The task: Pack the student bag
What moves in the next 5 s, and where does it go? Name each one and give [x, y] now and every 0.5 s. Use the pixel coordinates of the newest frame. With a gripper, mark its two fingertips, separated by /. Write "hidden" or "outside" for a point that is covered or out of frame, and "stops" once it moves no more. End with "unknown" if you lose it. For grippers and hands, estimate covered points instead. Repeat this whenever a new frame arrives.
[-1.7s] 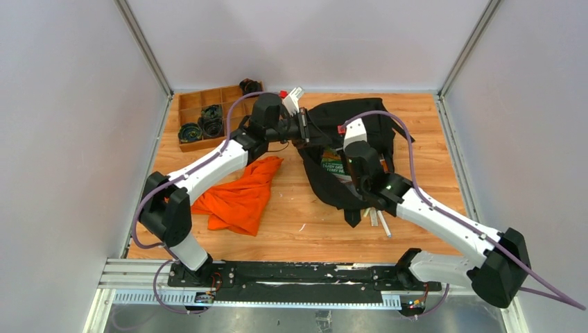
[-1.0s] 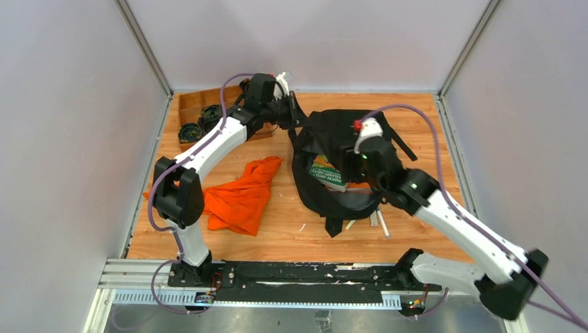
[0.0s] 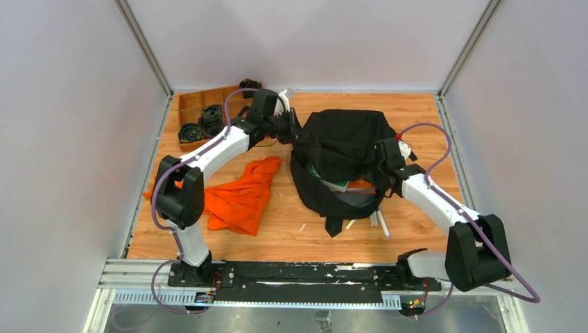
robot's left gripper: [310, 140]/[310, 140] [313, 153]/[313, 153] [313, 157]/[314, 157] [323, 134]/[336, 135] [347, 147]/[362, 152] [356, 142]/[376, 152] [365, 150]/[365, 150] [369, 142]/[369, 142] [367, 144]/[369, 145] [351, 128]/[358, 131] [322, 182]/[328, 185]
robot's right gripper: [365, 177]/[371, 181] [369, 168]/[376, 172] [375, 167]/[375, 167] [377, 169]/[377, 169] [378, 173]/[378, 173] [374, 174]/[374, 174] [375, 176]/[375, 176] [367, 197]/[367, 197] [350, 204]/[350, 204] [350, 200]/[350, 200] [345, 186]/[348, 189]

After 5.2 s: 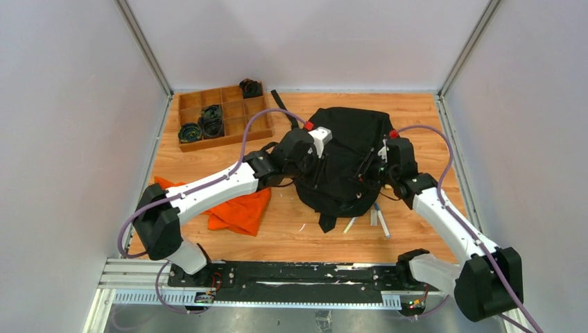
robot's left gripper: [322, 178]/[328, 181] [332, 177]/[345, 184] [343, 190]/[360, 190] [346, 186]/[365, 185] [355, 186]/[369, 185] [361, 183]/[362, 183] [357, 185]/[371, 185] [361, 189]/[370, 189] [363, 187]/[365, 187] [360, 188]/[360, 188] [358, 187]/[358, 187]
robot's right gripper: [343, 173]/[348, 177] [370, 166]/[378, 170] [386, 174]/[396, 183] [383, 175]/[393, 183] [379, 174]/[388, 182] [376, 175]/[385, 183] [372, 177]/[381, 186] [380, 175]/[388, 184] [382, 174]/[390, 183] [376, 177]/[384, 186] [370, 186]/[370, 186]

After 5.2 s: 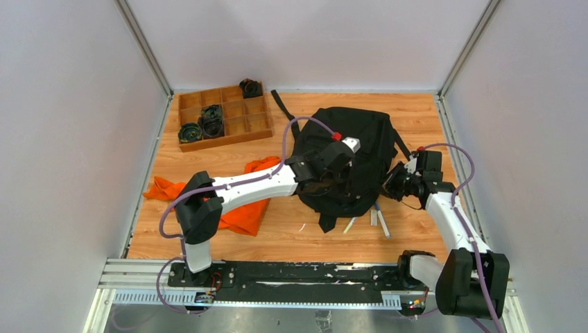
robot's left gripper: [352, 190]/[352, 190] [327, 185]/[327, 185] [358, 180]/[370, 186] [361, 183]/[372, 188] [360, 183]/[369, 187] [360, 177]/[369, 180] [361, 184]/[366, 185] [364, 186]/[364, 186] [354, 187]/[354, 187] [334, 191]/[334, 191] [318, 173]/[318, 173]
robot's right gripper: [370, 187]/[370, 187] [374, 184]/[374, 184] [373, 183]/[373, 183] [373, 182]/[373, 182] [373, 182]/[373, 182] [373, 181]/[373, 181] [373, 181]/[373, 181] [373, 181]/[373, 181] [373, 182]/[373, 182] [379, 177]/[379, 177] [380, 160]/[386, 167]

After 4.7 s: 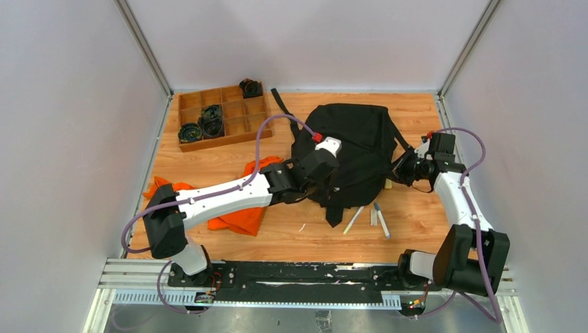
robot's left gripper: [328, 185]/[328, 185] [318, 174]/[318, 174] [331, 176]/[350, 183] [336, 175]/[348, 179] [342, 176]/[342, 176] [340, 178]/[340, 178] [333, 171]/[333, 171] [296, 149]/[296, 149] [297, 175]/[313, 177] [309, 184]/[325, 184] [317, 181]/[317, 181]
robot's right gripper: [381, 172]/[381, 172] [380, 150]/[396, 163] [365, 176]/[383, 187] [366, 175]/[384, 187] [362, 181]/[379, 194] [351, 180]/[359, 191] [357, 181]/[357, 181] [366, 193]/[366, 193] [368, 183]/[376, 188] stops

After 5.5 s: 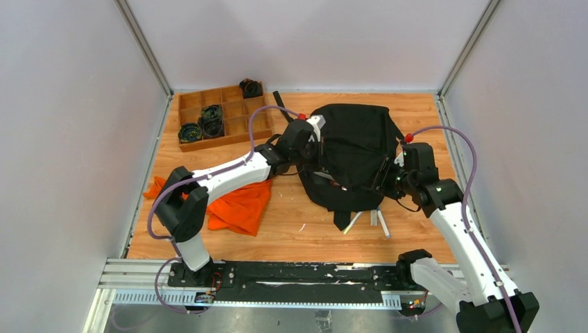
robot's left gripper: [331, 166]/[331, 166] [307, 168]/[320, 170] [325, 164]/[342, 173] [344, 182]/[358, 191] [350, 186]/[351, 187] [343, 181]/[343, 181] [326, 178]/[326, 178] [301, 155]/[301, 155] stops
robot's right gripper: [363, 184]/[372, 189] [363, 183]/[373, 187] [364, 180]/[377, 187] [366, 180]/[379, 187] [366, 182]/[380, 190] [356, 183]/[367, 194] [363, 189]/[363, 189] [366, 192]/[366, 192] [359, 175]/[378, 180] [314, 195]/[331, 182] [321, 181]/[321, 181]

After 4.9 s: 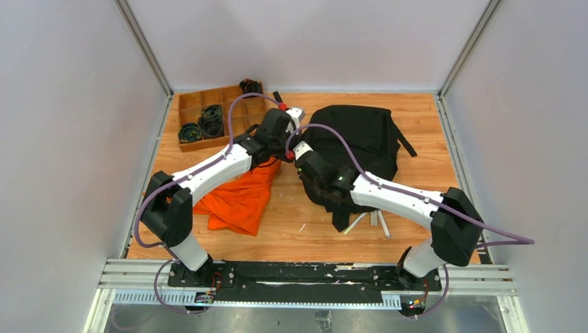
black backpack: [350, 158] [351, 158] [350, 158] [347, 157] [325, 151] [324, 151] [323, 152] [323, 153] [325, 158] stops
robot's left gripper: [300, 155]/[300, 155] [299, 143]/[299, 143] [304, 134]/[304, 134] [294, 128]/[294, 128] [269, 125]/[275, 124] [265, 102]/[280, 102] [280, 121]/[295, 122] [273, 120]/[288, 121] [282, 126]/[297, 129] [301, 122]/[316, 131] [311, 134]/[325, 147]
robot's right gripper: [318, 183]/[323, 179] [324, 187]/[324, 187] [321, 189]/[321, 189] [314, 185]/[314, 185] [300, 186]/[304, 183] [325, 164]/[346, 159] [315, 124]/[325, 127] [301, 139]/[310, 143] [304, 147]/[315, 152] [343, 139]/[358, 146] [366, 155]/[383, 164]

